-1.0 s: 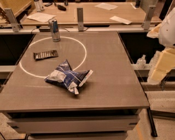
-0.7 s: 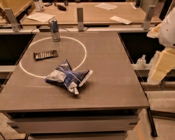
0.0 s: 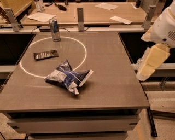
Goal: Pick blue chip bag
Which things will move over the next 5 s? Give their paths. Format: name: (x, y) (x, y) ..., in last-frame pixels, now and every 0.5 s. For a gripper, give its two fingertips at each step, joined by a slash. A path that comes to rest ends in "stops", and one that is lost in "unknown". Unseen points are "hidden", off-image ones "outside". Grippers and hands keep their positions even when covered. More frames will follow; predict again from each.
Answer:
robot gripper with yellow fingers: (141, 78)/(143, 38) (128, 80)/(136, 42) (115, 82)/(129, 45) (100, 84)/(118, 48) (83, 88)/(99, 52) (68, 92)/(81, 55) (59, 93)/(70, 56) (55, 95)/(63, 58) (55, 98)/(61, 62) (62, 98)/(67, 67) (72, 95)/(75, 74)

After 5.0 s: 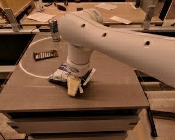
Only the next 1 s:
blue chip bag: (72, 77) (72, 74) (72, 56)
robot gripper with yellow fingers: (72, 95)/(75, 74) (75, 87)/(77, 77) (78, 70)/(80, 61)

